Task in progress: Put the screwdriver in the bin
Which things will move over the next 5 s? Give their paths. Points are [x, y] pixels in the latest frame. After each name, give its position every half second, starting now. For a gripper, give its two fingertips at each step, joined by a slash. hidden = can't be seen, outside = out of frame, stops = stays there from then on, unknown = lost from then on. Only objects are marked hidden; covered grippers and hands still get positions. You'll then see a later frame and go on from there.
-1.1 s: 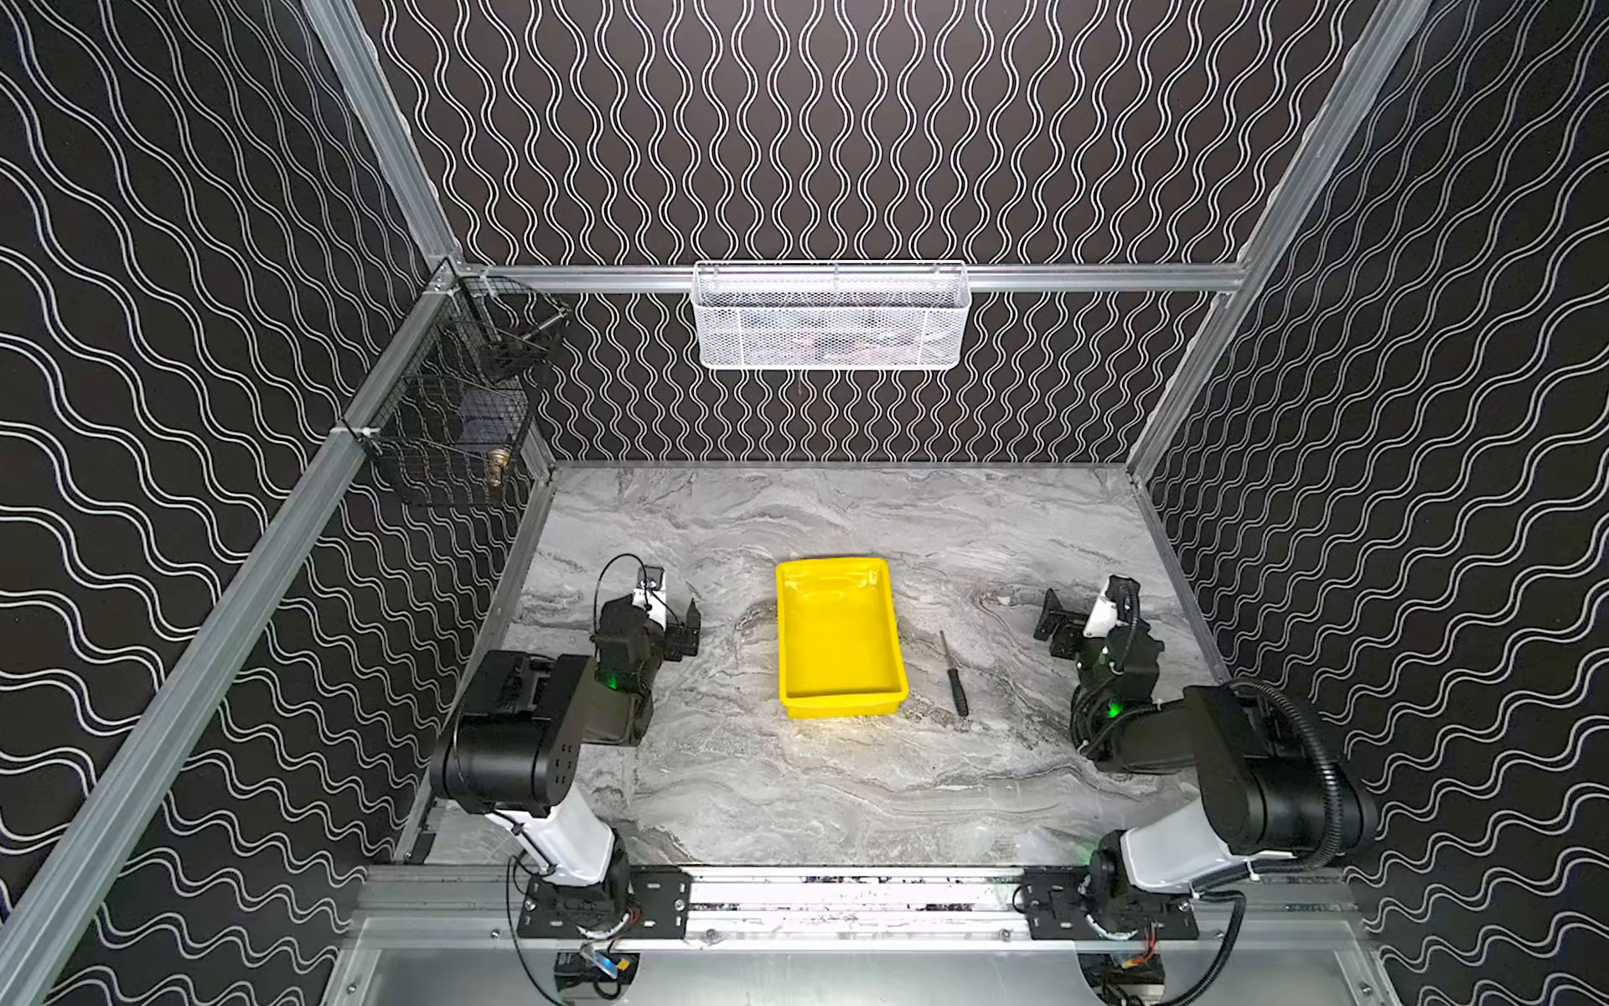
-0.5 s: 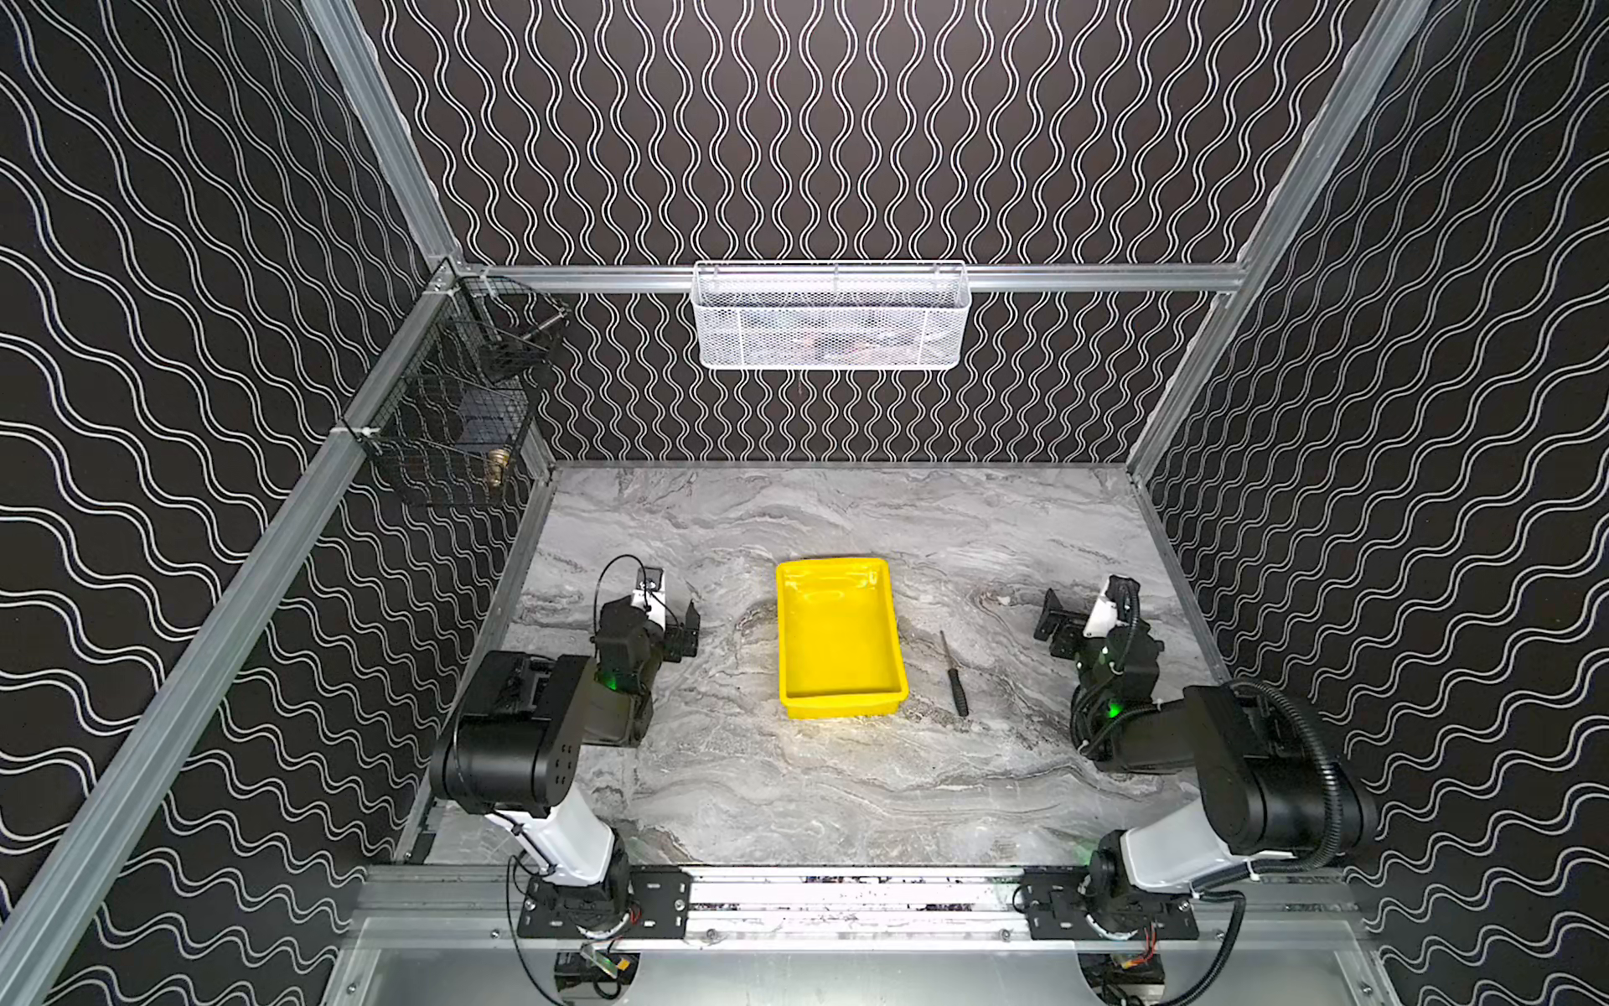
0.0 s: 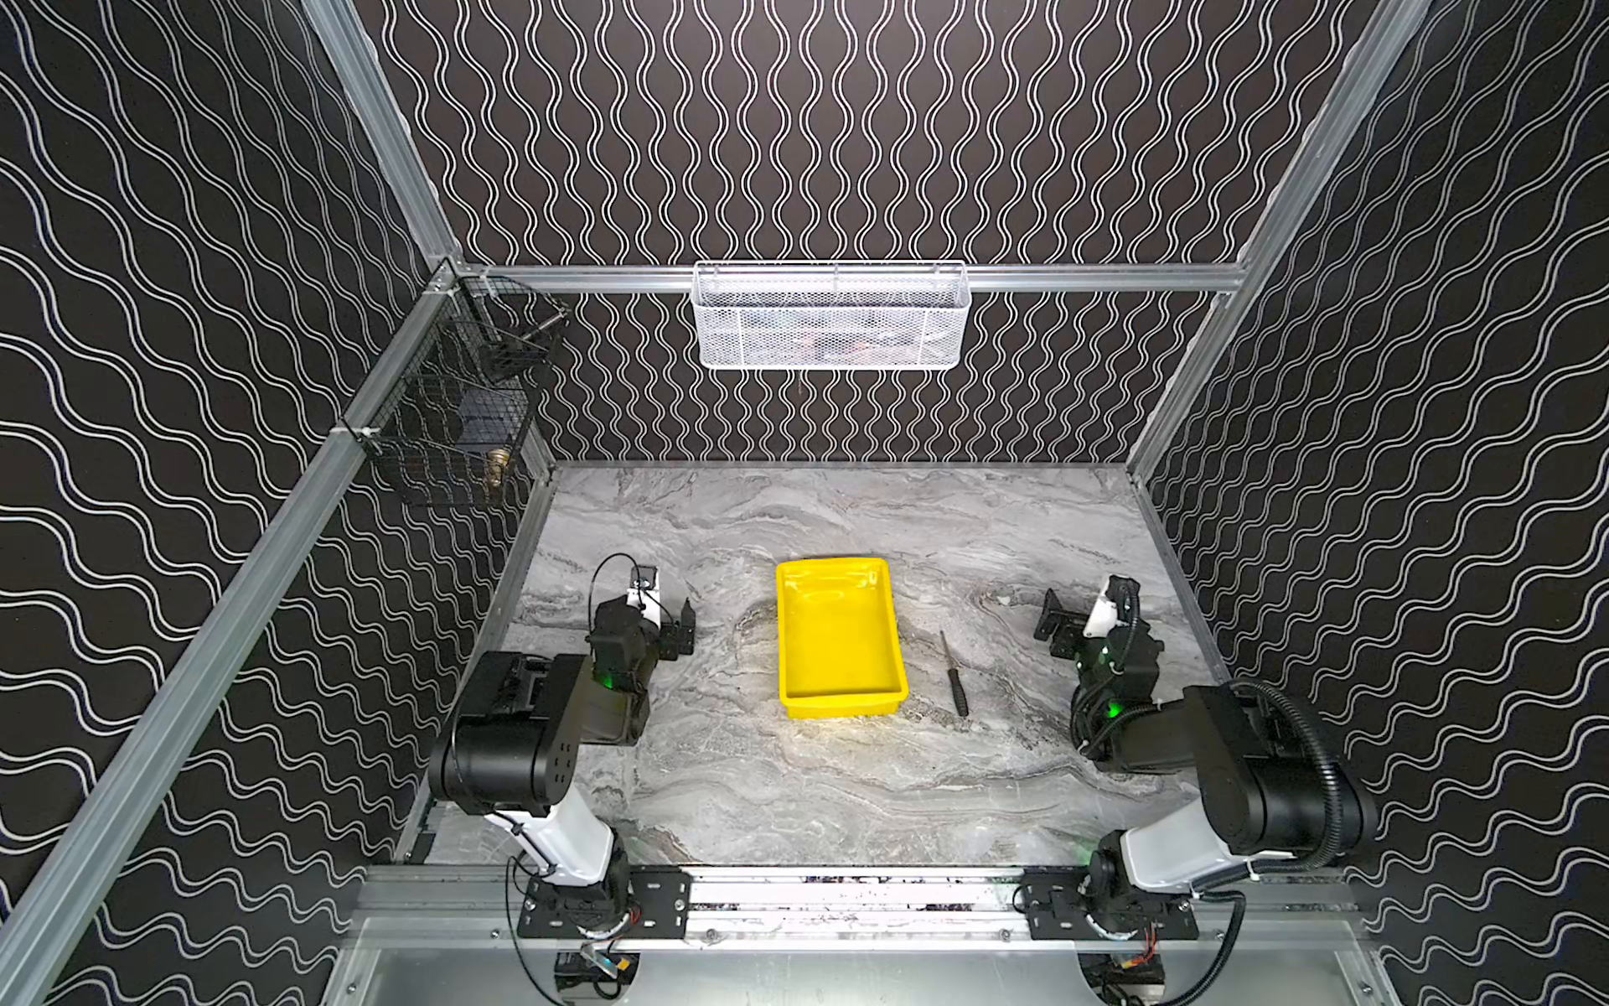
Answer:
black-handled screwdriver: [955, 677] [955, 677] [955, 677] [955, 677] [955, 677] [955, 677] [955, 677] [954, 674] [951, 653] [927, 602] [859, 633]
left gripper: [686, 599]/[691, 599] [686, 599]/[691, 599] [681, 584]/[687, 584] [686, 510]/[694, 510] [713, 559]/[723, 559] stops
right gripper: [1046, 589]/[1051, 589] [1046, 589]/[1051, 589] [1045, 581]/[1051, 580] [1028, 545]/[1038, 542] [947, 643]/[973, 636] [941, 674]/[970, 667] [944, 687]/[966, 683] [949, 686]/[962, 684] [947, 666]/[959, 663] [924, 617]/[937, 612] [856, 645]/[869, 640]

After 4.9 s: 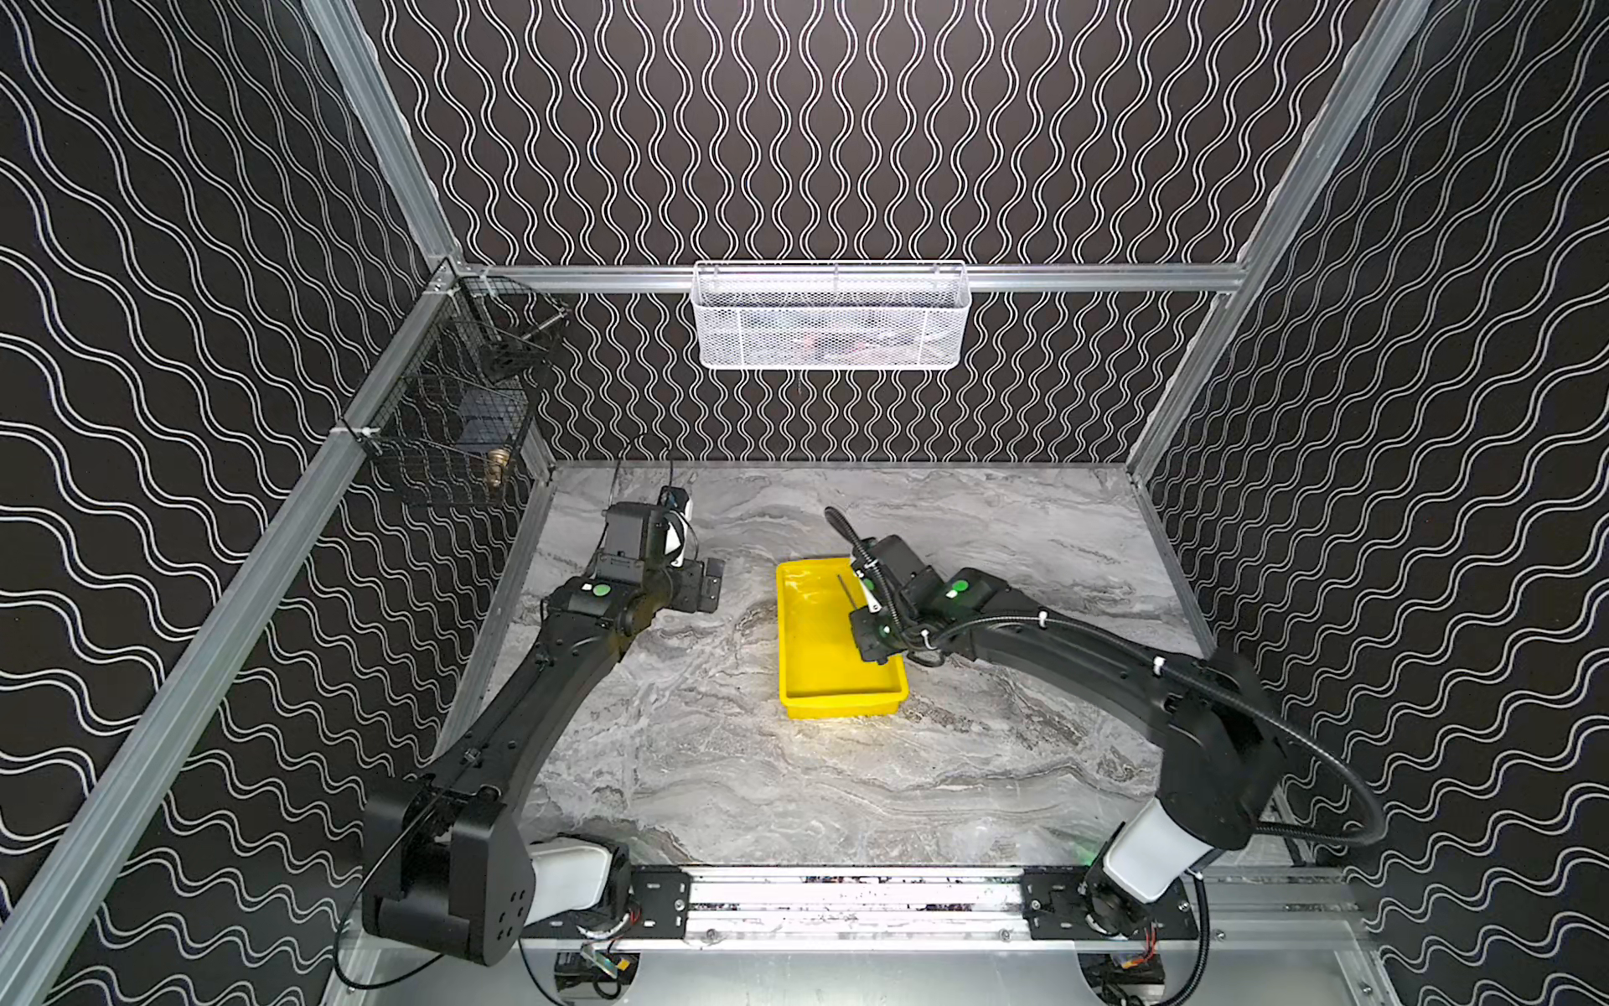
black-handled screwdriver: [865, 626] [845, 647] stops
left gripper: [709, 566]/[719, 566] [709, 566]/[719, 566] [709, 566]/[719, 566] [709, 566]/[719, 566] [709, 566]/[719, 566] [705, 567]/[715, 567] [710, 572]/[718, 572] [707, 601]/[714, 604] [681, 611]/[686, 611] [689, 599]/[694, 599] [689, 599]/[694, 599]
right gripper: [862, 639]/[875, 634] [843, 659]/[855, 654] [833, 661]/[845, 654] [835, 661]/[855, 651] [837, 604]/[857, 596] [947, 545]/[963, 540] [1004, 566]/[1014, 563] [1041, 616]/[1048, 616] [1058, 601]/[1063, 601] [1043, 589]/[1048, 589] [1043, 591]/[1048, 591]

